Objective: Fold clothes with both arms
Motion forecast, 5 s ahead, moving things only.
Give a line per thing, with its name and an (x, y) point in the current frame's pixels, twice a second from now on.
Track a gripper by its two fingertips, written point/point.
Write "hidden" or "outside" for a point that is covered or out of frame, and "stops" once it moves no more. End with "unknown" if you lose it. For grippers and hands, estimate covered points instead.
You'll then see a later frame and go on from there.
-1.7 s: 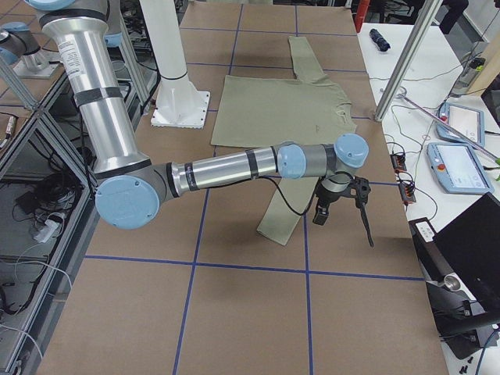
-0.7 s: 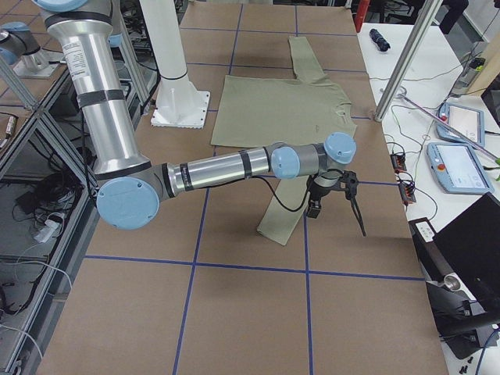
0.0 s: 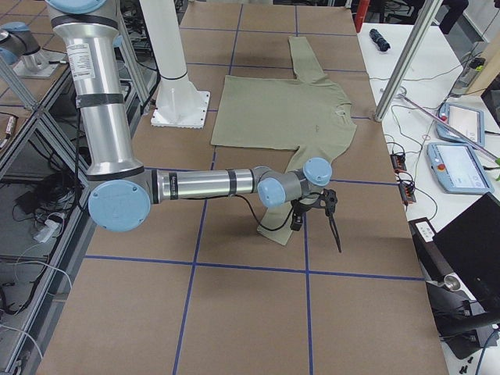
olive green long-sleeved shirt: (289, 123) (289, 123) (289, 123) (289, 123) (289, 123) (289, 123) (289, 121) (288, 118) (287, 113) (285, 110) (285, 109)
robot's right gripper: (296, 205)/(293, 226) (288, 222)/(283, 243) (285, 230)/(280, 249) (284, 232)/(280, 246) (284, 233)/(282, 243) (284, 232)/(284, 234) (289, 215)/(289, 216) (305, 161)/(305, 161) (316, 112)/(316, 112) (310, 73)/(309, 74) (301, 66)/(300, 66)

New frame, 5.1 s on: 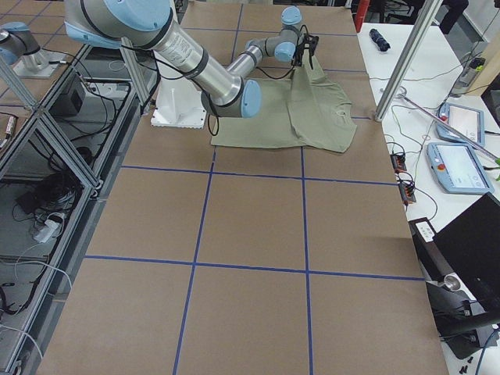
robot's left gripper: outside outside outside outside/(299, 2) (304, 1)/(300, 6) (306, 20)/(303, 25) (305, 27)/(302, 33) (303, 34)/(300, 40) (301, 36)/(299, 41) stops
robot's right gripper: (300, 65)/(300, 66) (301, 64)/(301, 65) (304, 65)/(303, 66) (306, 57)/(302, 69) (313, 63)/(306, 78) (319, 86)/(311, 102) (316, 96)/(308, 113) stops

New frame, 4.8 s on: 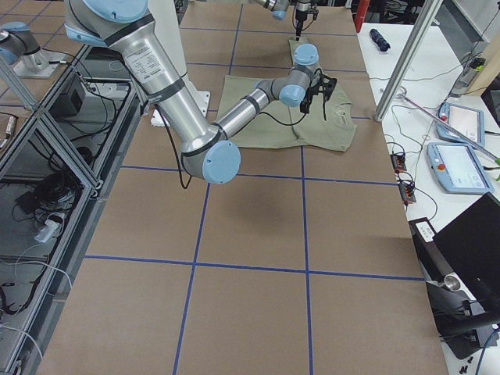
robot's left gripper: (298, 38)/(297, 42) (297, 39)/(296, 43) (297, 39)/(296, 42) (299, 41)/(299, 41) (304, 39)/(304, 39) (307, 45)/(307, 45) (313, 68)/(314, 68) (312, 99)/(312, 100) (309, 111)/(309, 111) (306, 115)/(308, 116) (306, 107)/(308, 107)
robot's right gripper: (315, 96)/(307, 112) (315, 94)/(307, 111) (315, 93)/(307, 110) (314, 91)/(306, 109) (317, 97)/(308, 115) (322, 116)/(315, 134) (317, 124)/(309, 143) (315, 125)/(307, 145) (315, 126)/(307, 145) (316, 126)/(308, 145) (311, 120)/(303, 139)

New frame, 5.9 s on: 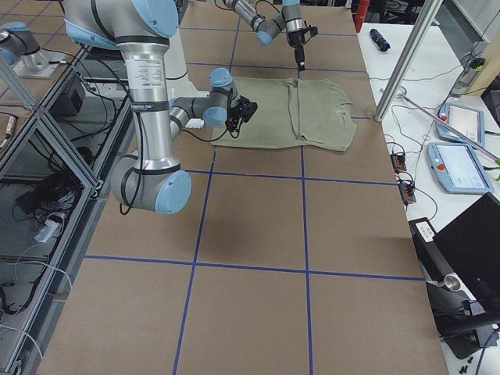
robot's left gripper: (301, 73)/(302, 72) (300, 71)/(302, 70) (300, 71)/(302, 70) (300, 71)/(302, 70) (300, 71)/(302, 70) (300, 70)/(302, 70) (299, 70)/(301, 69) (282, 63)/(285, 63) (259, 62)/(262, 64) (235, 69)/(239, 74) (230, 73)/(233, 78)
robot's right gripper: (248, 117)/(238, 132) (229, 128)/(217, 140) (224, 134)/(213, 144) (222, 138)/(212, 147) (220, 138)/(211, 147) (218, 139)/(209, 146) (214, 140)/(213, 141) (214, 134)/(213, 135) stops

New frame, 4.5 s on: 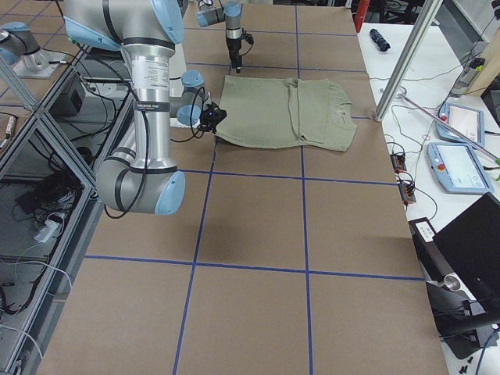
olive green long-sleeved shirt: (283, 112) (283, 112) (283, 112) (283, 112) (283, 112) (283, 111) (283, 111) (284, 111) (287, 111) (294, 111) (302, 111)
robot's left gripper: (235, 70)/(238, 74) (229, 73)/(233, 78) (227, 76)/(229, 79) (226, 77)/(228, 80) (227, 77)/(227, 77) (222, 70)/(222, 70) (214, 59)/(214, 59) (221, 53)/(222, 53) (247, 54)/(247, 54) (281, 56)/(281, 56) (301, 59)/(301, 59)
robot's right gripper: (215, 133)/(214, 133) (215, 132)/(215, 132) (215, 132)/(215, 132) (215, 131)/(215, 131) (215, 131)/(215, 131) (213, 128)/(212, 128) (208, 121)/(207, 121) (216, 121)/(216, 121) (241, 126)/(240, 126) (272, 123)/(271, 123) (293, 128)/(292, 128)

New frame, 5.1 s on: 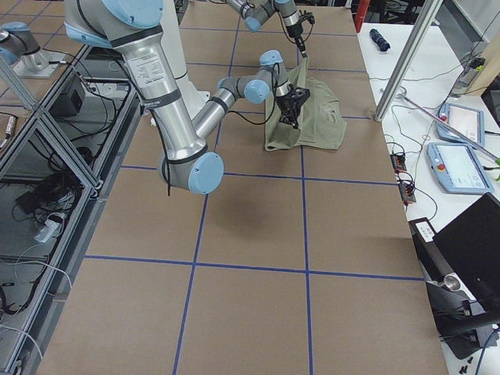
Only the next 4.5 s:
robot's left gripper: (304, 58)/(304, 58) (314, 62)/(314, 62) (322, 66)/(322, 66) (324, 68)/(324, 68) stops
robot's right gripper: (296, 128)/(296, 129) (309, 131)/(309, 131) (319, 137)/(319, 138) (322, 141)/(322, 141) (323, 144)/(323, 145) (325, 137)/(323, 139) (309, 129)/(304, 136) (282, 135)/(274, 143) (280, 139)/(272, 147) (282, 139)/(278, 145)

